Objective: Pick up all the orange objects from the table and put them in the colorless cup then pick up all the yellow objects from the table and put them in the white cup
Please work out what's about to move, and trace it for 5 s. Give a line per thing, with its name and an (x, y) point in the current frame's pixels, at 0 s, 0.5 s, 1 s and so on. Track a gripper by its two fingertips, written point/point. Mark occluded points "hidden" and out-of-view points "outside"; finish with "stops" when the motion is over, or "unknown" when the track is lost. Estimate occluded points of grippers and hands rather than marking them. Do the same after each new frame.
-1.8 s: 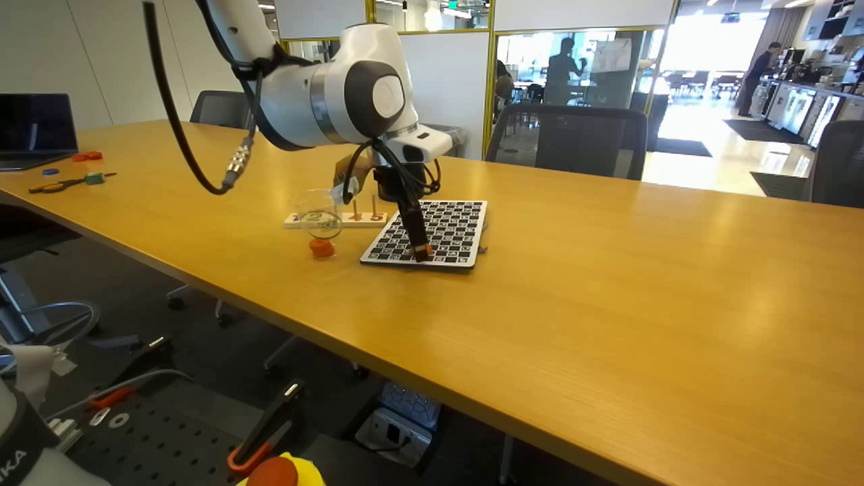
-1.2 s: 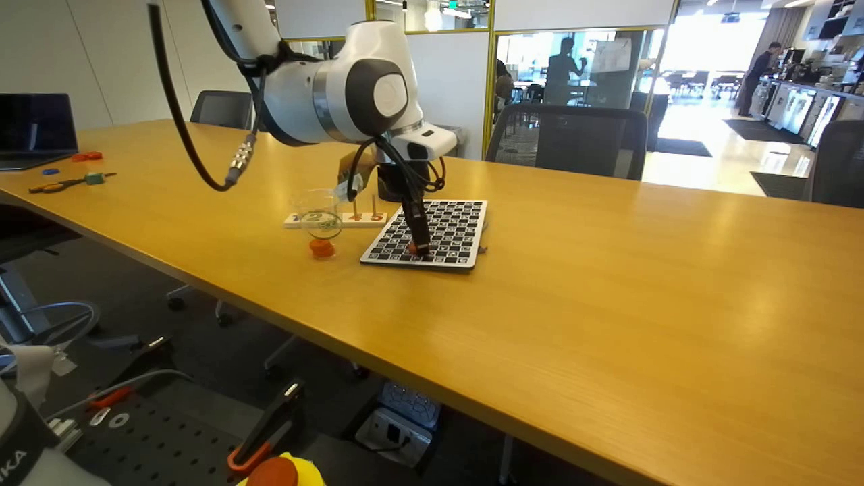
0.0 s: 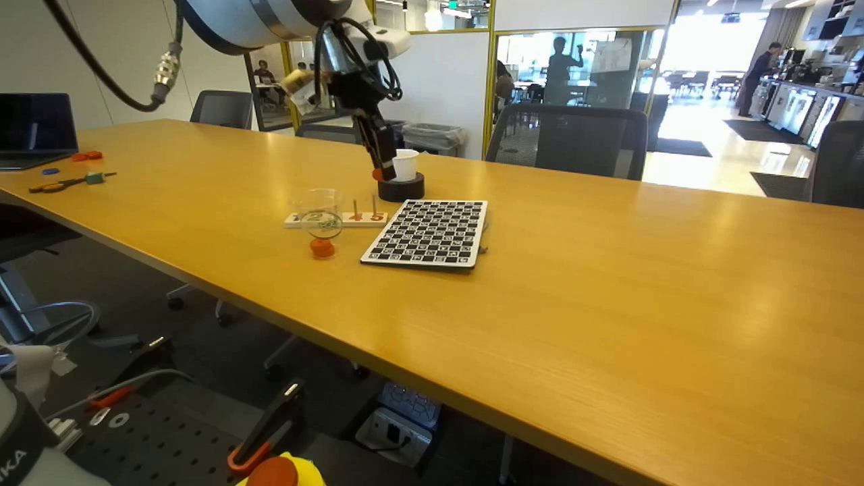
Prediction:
small orange ring block: (382, 174) (324, 174) (325, 210) (329, 246) stops
gripper: (391, 178)/(383, 171) (332, 180)/(321, 172) (317, 192)/(305, 183) (324, 192)/(301, 177) (333, 175)/(303, 160) (334, 173)/(296, 166) (340, 184)/(302, 182) (337, 194)/(300, 193) (337, 201)/(300, 200) (341, 205)/(304, 205) (343, 208)/(307, 208)

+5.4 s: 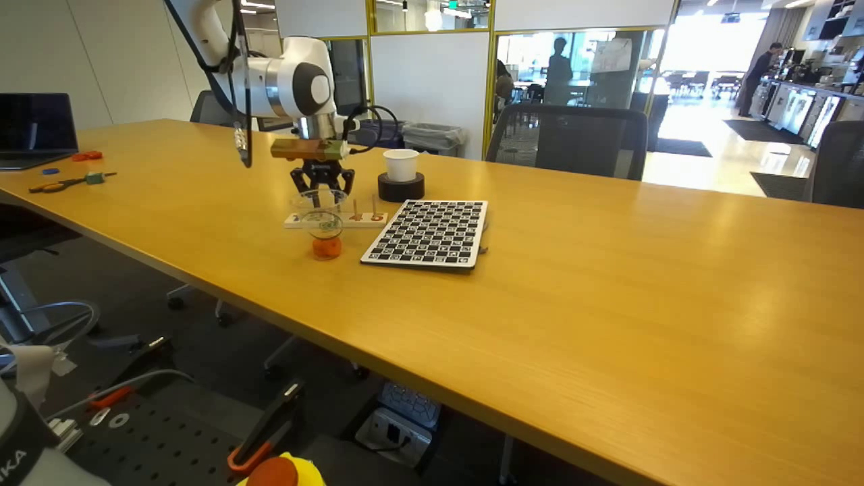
small orange ring block: (325, 207) (338, 191) (347, 165) (338, 151) (323, 165) (322, 179) (321, 216) (319, 242) stops
gripper: (339, 212)/(318, 211) (345, 206)/(330, 205) (366, 158)/(351, 157) (349, 150)/(332, 148) (335, 171)/(319, 167) (338, 185)/(321, 181) (338, 190)/(319, 185) (347, 188)/(310, 177) (334, 154)/(295, 143) (287, 93)/(238, 89) (233, 78)/(178, 74)

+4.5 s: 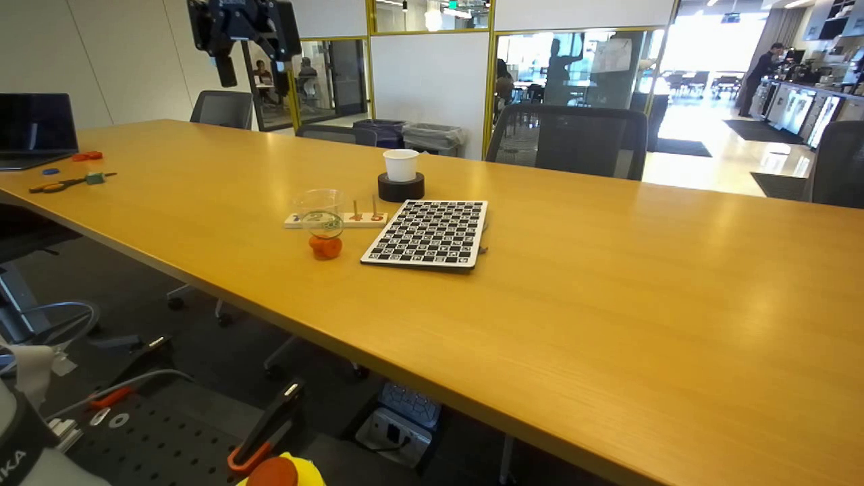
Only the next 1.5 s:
gripper: (282, 91)/(233, 87) (231, 79)/(176, 75) (219, 107)/(170, 99) (220, 124)/(171, 114)

